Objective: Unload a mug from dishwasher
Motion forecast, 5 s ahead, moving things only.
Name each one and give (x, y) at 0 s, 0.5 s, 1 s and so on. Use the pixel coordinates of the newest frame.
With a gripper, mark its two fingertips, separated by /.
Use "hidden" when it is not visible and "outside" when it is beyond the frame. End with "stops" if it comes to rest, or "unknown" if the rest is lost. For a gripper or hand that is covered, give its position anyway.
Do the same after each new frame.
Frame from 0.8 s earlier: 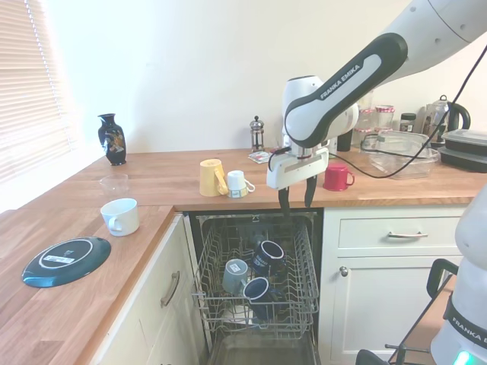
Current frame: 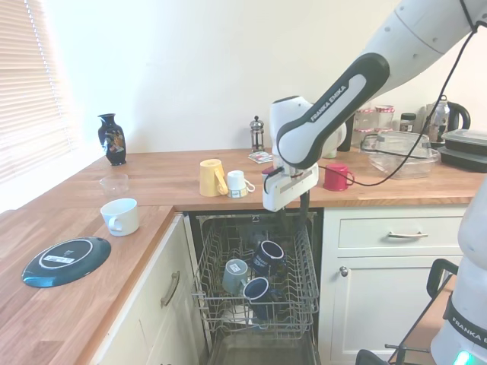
gripper: (320, 220)/(303, 232) (309, 248)/(293, 264) (308, 261)/(295, 280) (304, 271)/(293, 291) (304, 273)/(294, 294) (302, 281)/(292, 302) (303, 286)/(294, 308) (307, 286)/(301, 307) (301, 291)/(299, 305) (293, 299)/(292, 302) (292, 298)/(292, 299)

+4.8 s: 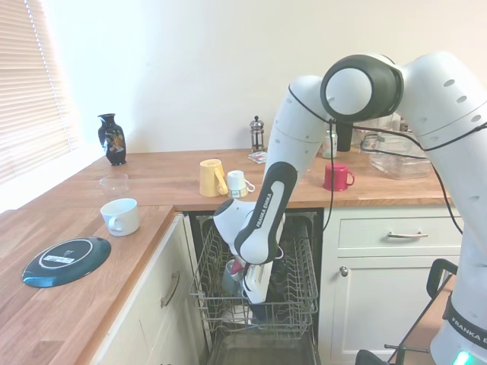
dark blue mug with white rim: (261, 300) (258, 277) (255, 254) (252, 231) (264, 201) (274, 186) stops
gripper: (293, 299)/(293, 300) (287, 289)/(286, 290) (280, 262)/(279, 263) (284, 236)/(283, 237) (293, 208)/(293, 208) (303, 195)/(302, 195) (303, 192)/(302, 192) (306, 190)/(306, 190) (306, 193)/(305, 193) (301, 191)/(300, 192) (300, 192)/(299, 192)

